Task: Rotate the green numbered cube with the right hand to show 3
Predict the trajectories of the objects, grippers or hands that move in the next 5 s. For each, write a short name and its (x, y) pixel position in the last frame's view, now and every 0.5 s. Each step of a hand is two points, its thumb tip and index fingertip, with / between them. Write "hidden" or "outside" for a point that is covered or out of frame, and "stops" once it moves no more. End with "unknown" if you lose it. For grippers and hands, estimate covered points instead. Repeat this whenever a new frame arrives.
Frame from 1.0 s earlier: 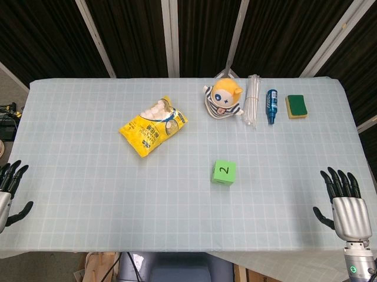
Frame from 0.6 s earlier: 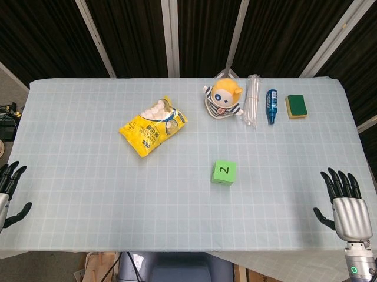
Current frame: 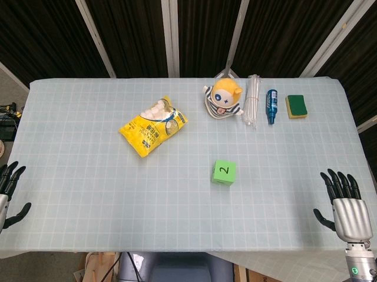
green numbered cube: (224, 173) (224, 173) (224, 173) (224, 173) (224, 173) (224, 173) (224, 173) (224, 173) (228, 173) (234, 174) (241, 174)
left robot hand: (29, 204)/(25, 167) (25, 203)/(18, 166) (21, 201)/(12, 164) (19, 199)/(9, 162) (18, 199)/(8, 161) (18, 199)/(8, 161) (16, 198)/(6, 160) (15, 199)/(4, 160) stops
right robot hand: (315, 210)/(321, 173) (292, 206)/(295, 169) (247, 188)/(237, 169) (222, 187)/(214, 172) (208, 186)/(201, 174) (206, 186)/(199, 173) (210, 185)/(203, 172) (215, 184)/(210, 172) (222, 187)/(217, 175) (231, 190)/(225, 178) (244, 193)/(236, 182)

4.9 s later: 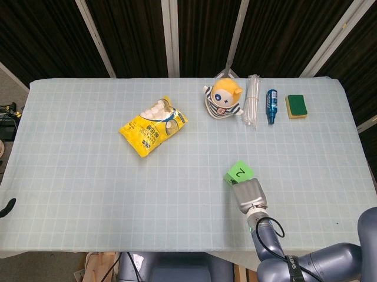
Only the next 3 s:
green numbered cube: (239, 175) (246, 174) (250, 171) (251, 167) stops
right robot hand: (240, 193)/(233, 182) (257, 194)/(248, 183) (266, 190)/(259, 179) (267, 184)/(261, 171) (272, 179)/(267, 165) (291, 154)/(296, 129) (300, 169)/(307, 135)

